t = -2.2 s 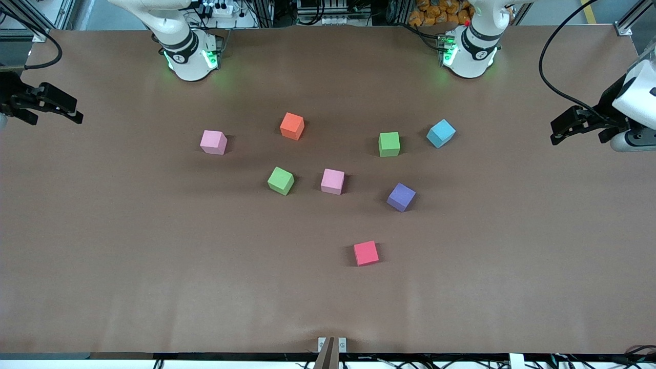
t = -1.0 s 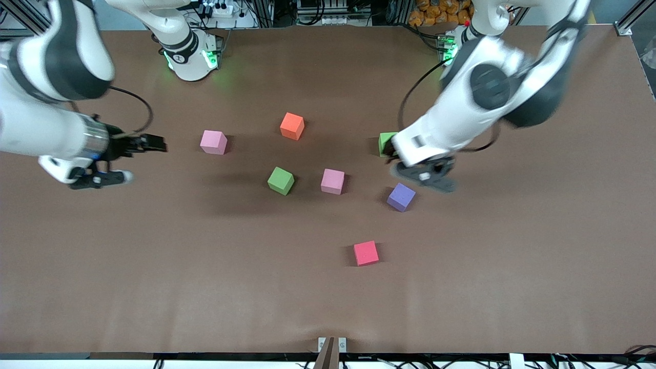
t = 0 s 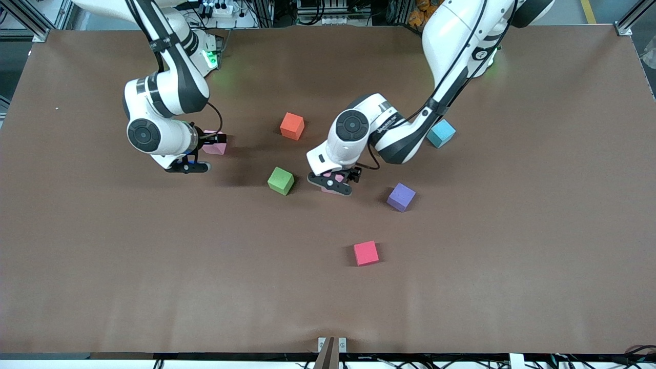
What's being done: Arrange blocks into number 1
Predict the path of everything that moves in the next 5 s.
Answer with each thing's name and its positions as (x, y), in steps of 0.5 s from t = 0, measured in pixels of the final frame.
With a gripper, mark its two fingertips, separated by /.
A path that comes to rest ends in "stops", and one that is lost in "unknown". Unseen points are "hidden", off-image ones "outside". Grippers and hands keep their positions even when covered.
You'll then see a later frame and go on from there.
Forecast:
pink cube: (213, 142) (213, 142) (213, 142) (213, 142) (211, 147) (213, 148) (218, 147) (226, 145) (254, 139) (303, 134) (331, 135)
pink cube: (332, 181) (332, 181) (332, 181) (334, 181) hidden hidden (343, 159) stops
robot's left gripper: (321, 170)/(347, 180) (321, 173)/(346, 182) (321, 177)/(346, 182) (324, 179)/(342, 182) (327, 174)/(345, 173) (332, 157)/(349, 157) (331, 156)/(348, 156) (330, 162)/(356, 162) (362, 174)/(392, 170) (416, 196)/(448, 196) (413, 188)/(442, 196)
robot's right gripper: (195, 140)/(221, 139) (192, 141)/(217, 143) (196, 142)/(220, 144) (203, 141)/(220, 142) (201, 147)/(218, 147) (204, 147)/(221, 146) (208, 147)/(226, 145) (212, 146)/(230, 144) (239, 141)/(257, 139) (301, 125)/(320, 123) (325, 133)/(343, 133)

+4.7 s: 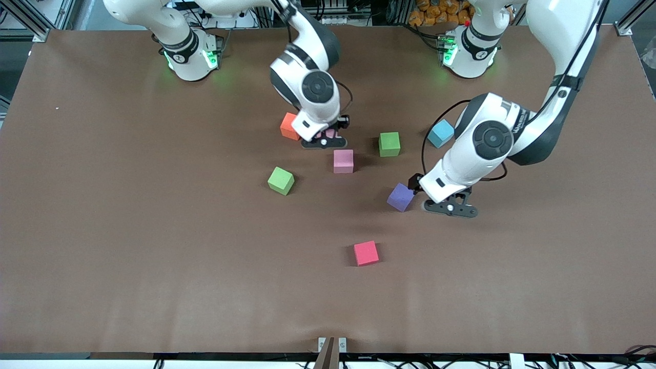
pink cube: (327, 133) (335, 136) (342, 139) (343, 144) stops
purple cube: (401, 197) (401, 197) (401, 197) hidden hidden hidden (389, 203) hidden (350, 195) hidden hidden
robot's left gripper: (416, 193)/(447, 197) (410, 185)/(439, 193) (394, 187)/(420, 197) (389, 188)/(414, 198) (390, 189)/(414, 199) (393, 192)/(410, 199) (385, 198)/(403, 205) (351, 190)/(369, 195) (345, 189)/(362, 191) (337, 188)/(354, 189) (335, 185)/(352, 186)
robot's right gripper: (317, 129)/(336, 128) (331, 128)/(348, 128) (334, 129)/(352, 129) (335, 139)/(352, 139) (332, 145)/(350, 145) (330, 146)/(356, 146) (309, 159)/(337, 162) (258, 184)/(282, 196) (261, 179)/(283, 193) (265, 177)/(287, 190) (268, 175)/(289, 186)

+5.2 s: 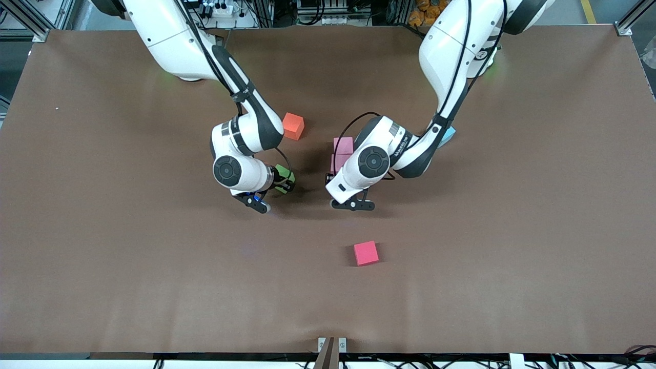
green cube: (282, 178) (288, 157) (306, 128) (328, 115) (342, 117) (344, 125) (344, 130) stops
robot's left gripper: (334, 185)/(351, 186) (331, 182)/(348, 183) (334, 187)/(360, 188) (352, 200)/(381, 199) (357, 225)/(386, 225) (368, 226)/(397, 224) (396, 188)/(425, 191) (386, 151)/(412, 156) (384, 147)/(410, 150) (377, 146)/(402, 144) (373, 144)/(398, 143)
robot's right gripper: (276, 176)/(290, 184) (281, 159)/(296, 165) (294, 124)/(310, 126) (319, 110)/(335, 112) (335, 118)/(351, 119) (338, 127)/(354, 127) (337, 133)/(352, 134) (333, 137)/(352, 138) (329, 136)/(354, 138) (294, 144)/(322, 148) (196, 180)/(226, 180)

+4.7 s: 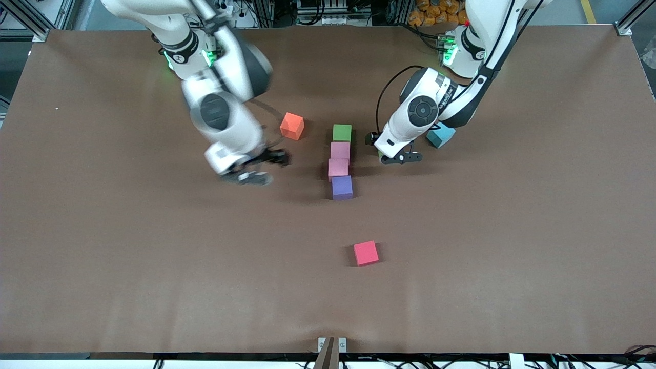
green cube: (390, 145) (388, 146) (382, 154) (379, 188) (370, 213) (360, 219) (352, 216) (347, 214) (345, 210) hidden hidden
robot's left gripper: (372, 144)/(397, 142) (377, 145)/(396, 144) (373, 151)/(391, 151) (376, 183)/(395, 183) (366, 214)/(385, 213) (352, 217)/(371, 216) (344, 214)/(361, 213) (339, 212)/(356, 211) (336, 208)/(353, 207) (331, 205)/(354, 204) (330, 206)/(358, 205)
robot's right gripper: (255, 161)/(284, 164) (151, 191)/(182, 189) (105, 169)/(140, 167) (61, 137)/(101, 132) (40, 126)/(84, 121) (34, 125)/(80, 121) (35, 123)/(81, 118) (47, 124)/(92, 118) stops

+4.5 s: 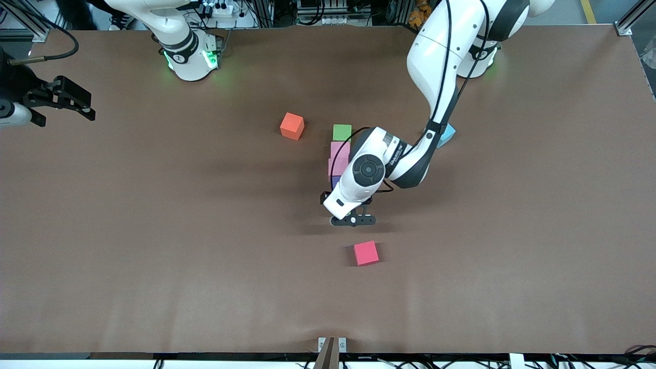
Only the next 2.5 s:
robot's left gripper: (330, 204)/(355, 204) (332, 207)/(360, 206) (400, 196)/(434, 190) (489, 169)/(527, 162) (549, 131)/(593, 126) (560, 120)/(603, 114)

